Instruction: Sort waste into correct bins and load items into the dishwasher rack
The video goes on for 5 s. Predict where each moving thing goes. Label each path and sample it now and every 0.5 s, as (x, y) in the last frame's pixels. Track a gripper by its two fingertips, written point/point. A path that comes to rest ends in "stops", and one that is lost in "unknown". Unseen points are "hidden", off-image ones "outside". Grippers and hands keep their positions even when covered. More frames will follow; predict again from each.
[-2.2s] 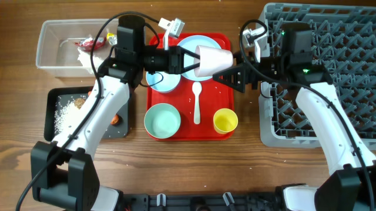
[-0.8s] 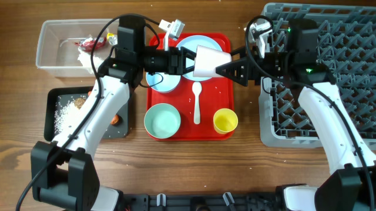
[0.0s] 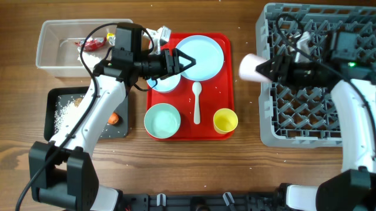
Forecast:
pale pink cup: (254, 69) (322, 81) (321, 91) (320, 101) (320, 105) stops
yellow cup: (225, 121) (225, 121) (225, 121) (225, 121) (224, 121) (221, 121) (219, 122) (223, 72) (220, 74) (217, 67) (215, 61)
robot's left gripper: (184, 66)/(194, 62) (170, 70)/(180, 67) (173, 73)/(184, 71) (177, 75)/(189, 74) (176, 76)/(188, 75) (208, 104)/(222, 113) (211, 117)/(211, 117) (213, 68)/(213, 68) (212, 69)/(212, 69) (206, 58)/(206, 58) (206, 58)/(206, 58)
robot's right gripper: (258, 69)/(270, 74) (322, 80)/(341, 91) (337, 95)/(356, 108) (320, 94)/(338, 105) (310, 95)/(337, 112) (321, 79)/(349, 98) (320, 80)/(349, 99) (276, 60)/(288, 61) (230, 72)/(230, 54) (225, 74)/(225, 57) (220, 72)/(218, 57)

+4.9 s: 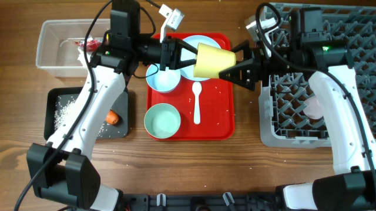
yellow cup: (214, 62) (215, 60) (215, 60) (229, 58) (263, 56) (310, 71) (367, 97) (356, 105) (349, 105) stops
robot's left gripper: (206, 58)/(206, 58) (206, 58)/(206, 59) (206, 57)/(206, 60) (190, 62)/(199, 62) (167, 65)/(181, 64) (165, 70)/(181, 69) (162, 85)/(179, 85) (162, 84)/(179, 84) (162, 84)/(179, 84) (157, 84)/(184, 84) (157, 84)/(183, 84)
robot's right gripper: (220, 74)/(219, 60) (219, 68)/(218, 59) (220, 69)/(218, 58) (226, 64)/(227, 55) (256, 56)/(267, 59) (321, 63)/(336, 73) (371, 87)/outside (356, 97)/(369, 110) (350, 93)/(371, 115) (335, 53)/(367, 73) (284, 46)/(318, 53)

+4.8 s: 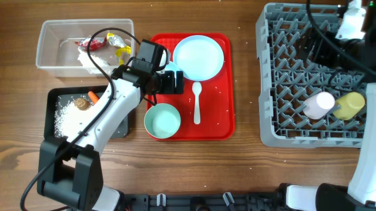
light blue plate: (198, 57) (198, 57) (198, 57) (198, 57) (198, 57) (196, 60) (244, 30) (305, 16) (329, 25) (321, 31) (317, 34)
light blue bowl: (163, 76) (163, 76) (163, 76) (163, 76) (163, 76) (164, 81) (164, 84) stops
robot's left gripper: (157, 84)/(184, 84) (157, 84)/(184, 84) (155, 83)/(182, 83) (144, 72)/(173, 72) (139, 75)/(169, 74) (139, 75)/(169, 74) (139, 75)/(169, 74) (138, 67)/(168, 66) (138, 67)/(168, 65) (139, 67)/(168, 65) (133, 73)/(164, 70)
robot's right gripper: (295, 45)/(329, 55) (258, 50)/(292, 52) (244, 53)/(277, 53) (239, 45)/(270, 46) (215, 63)/(227, 66) (217, 65)/(219, 66) (241, 46)/(241, 46) (375, 4)/(375, 4) (358, 11)/(358, 11) (327, 20)/(364, 11) (268, 3)/outside

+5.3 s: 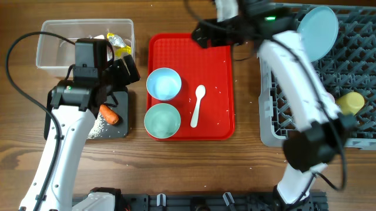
light blue bowl: (164, 84) (163, 85) (162, 84) (172, 74) (231, 38) (313, 3) (306, 16) (297, 22) (306, 21) (302, 23) (289, 30)
robot's left gripper: (104, 75)/(134, 66) (98, 81)/(127, 70) stops
robot's right gripper: (191, 39)/(210, 36) (179, 74)/(186, 74) (179, 79)/(179, 79) (179, 79)/(179, 79) (260, 35)/(260, 35) outside (307, 7)/(307, 7) (298, 10)/(298, 10) (311, 6)/(311, 6) (306, 8)/(306, 8) (286, 23)/(299, 5)

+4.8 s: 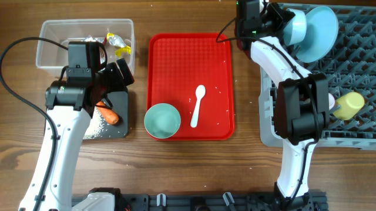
light blue bowl: (294, 27) (281, 35) (281, 43) stops
mint green bowl: (162, 121) (162, 121) (162, 121) (162, 121) (172, 110) (181, 98) (247, 81) (310, 66) (308, 65) (297, 68) (282, 83)
robot's right gripper: (294, 14)/(294, 14) (267, 9)/outside (259, 12)/outside (195, 50)/(219, 41) (171, 118)/(180, 118) (189, 111)/(189, 111) (317, 72)/(318, 72) (314, 61)/(314, 61) (311, 53)/(312, 53) (288, 62)/(294, 57) (260, 71)/(283, 54)

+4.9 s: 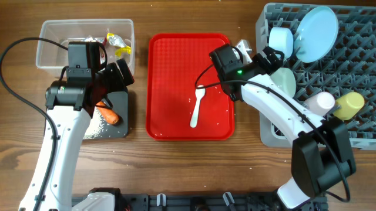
white plastic spoon: (197, 106) (197, 106) (197, 106) (198, 106) (203, 105) (207, 105) (313, 79) (329, 85) (326, 93) hidden (326, 93)
robot's right gripper: (263, 73)/(282, 54) (187, 84)/(213, 75) (185, 97)/(203, 99) (190, 100)/(204, 100) (193, 95)/(196, 95) (207, 100)/(208, 100) (335, 64)/(335, 64) (346, 58)/(355, 82) (300, 84)/(324, 101) (291, 93)/(323, 96) (273, 107)/(298, 110)

